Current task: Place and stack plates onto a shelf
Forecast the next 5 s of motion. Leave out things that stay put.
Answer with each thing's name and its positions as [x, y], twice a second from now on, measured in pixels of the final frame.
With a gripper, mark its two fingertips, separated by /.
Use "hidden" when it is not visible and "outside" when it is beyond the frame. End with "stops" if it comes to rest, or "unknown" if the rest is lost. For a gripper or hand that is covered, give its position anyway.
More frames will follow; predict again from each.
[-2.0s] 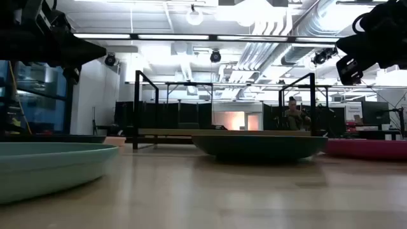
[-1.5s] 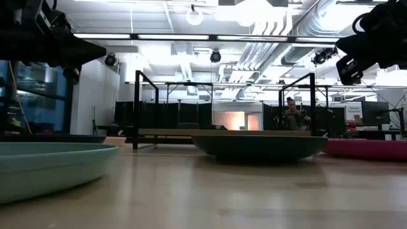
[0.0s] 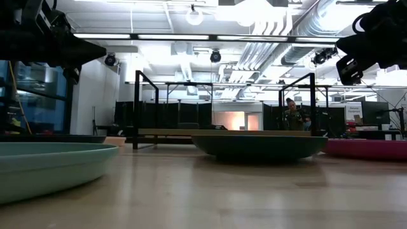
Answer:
robot's right gripper: [337, 46]/[337, 46] [337, 46]/[337, 46] [337, 46]/[337, 46] [337, 46]/[337, 46] [337, 46]/[337, 46] [337, 46]/[337, 46] [326, 9]/[326, 9] [331, 6]/[329, 16] outside outside outside

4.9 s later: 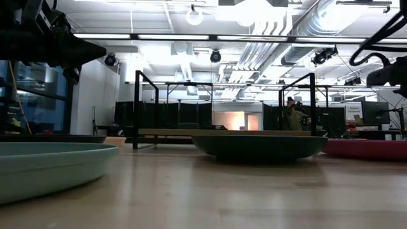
pink plate: [379, 149] [378, 149] [378, 146] [381, 132] [384, 117] [382, 95] [280, 61] [255, 104] [257, 116] [258, 122] [258, 123]
dark green plate: [259, 148] [259, 148] [259, 148] [254, 147] [249, 147] stops
robot's right gripper: outside outside outside outside outside outside [315, 65]/[315, 65] [295, 97]/[295, 97] [293, 109]/[293, 109] [294, 117]/[295, 117] [290, 110]/[299, 116]

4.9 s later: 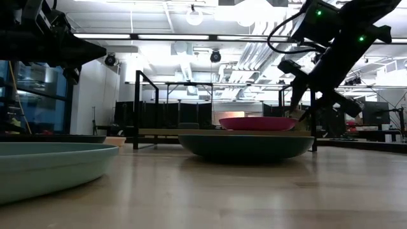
robot's left gripper: [107, 52]/[107, 52] [107, 52]/[107, 52] [107, 52]/[107, 52] [107, 52]/[107, 52] [107, 52]/[107, 52] [107, 52]/[107, 52] [107, 52]/[107, 52] [107, 52]/[107, 52] [107, 52]/[107, 52] [107, 52]/[107, 52] [106, 30]/[106, 30]
robot's right gripper: [291, 112]/[299, 118] [290, 93]/[300, 101] [258, 60]/[260, 64] [230, 105]/[230, 105] [232, 120]/[232, 120] [233, 121]/[233, 121] [234, 121]/[234, 121] [243, 70]/[243, 70] [263, 9]/[263, 9] [264, 7]/[264, 7] [264, 6]/[264, 6]

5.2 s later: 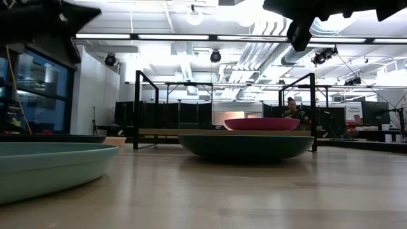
robot's left gripper: [101, 10]/[101, 10] outside outside outside outside outside outside outside [52, 67]/[58, 50] [39, 130]/[49, 131] [37, 151]/[47, 156]
robot's right gripper: [264, 6]/[264, 6] [264, 5]/[264, 5] [264, 2]/[264, 2] outside outside outside outside outside outside outside outside

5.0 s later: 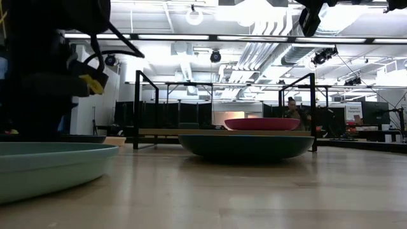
black plate: [43, 143] [32, 122] [89, 43] [146, 79] [191, 108] [189, 111] [188, 117] [188, 122] stops
robot's left gripper: [37, 151]/[47, 156] [17, 108]/[17, 107] outside [194, 41]/[194, 41] [190, 104]/[190, 104] [189, 105]/[189, 105] [187, 116]/[187, 116] [187, 117]/[187, 118] [196, 85]/[197, 82] outside outside

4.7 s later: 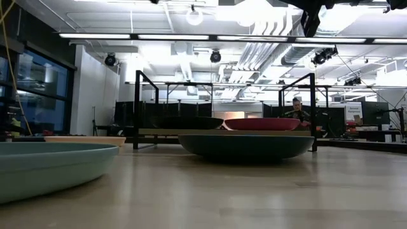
pink plate: [262, 124] [262, 124] [262, 124] [262, 124] [262, 124] [262, 124] [262, 124] [262, 124] [271, 124] [274, 124] [275, 124]
black plate: [188, 123] [188, 123] [188, 123] [188, 123] [188, 123] [188, 123] [188, 123] [188, 123] [197, 123] [200, 123] [201, 123]
wooden shelf with black metal frame: [225, 118] [225, 118] [225, 118] [225, 118] [225, 118] [225, 118] [225, 118] [225, 118] [237, 119] [240, 119] [241, 119]
robot's left gripper: outside outside outside outside [119, 14]/[119, 14] [134, 67]/[134, 67] [150, 66]/[150, 66] [120, 71]/[120, 71] [150, 78]/[150, 78] [126, 76]/[126, 76] [78, 120]/[82, 121]
robot's right gripper: outside outside outside outside outside outside outside [272, 0]/[272, 0] stops

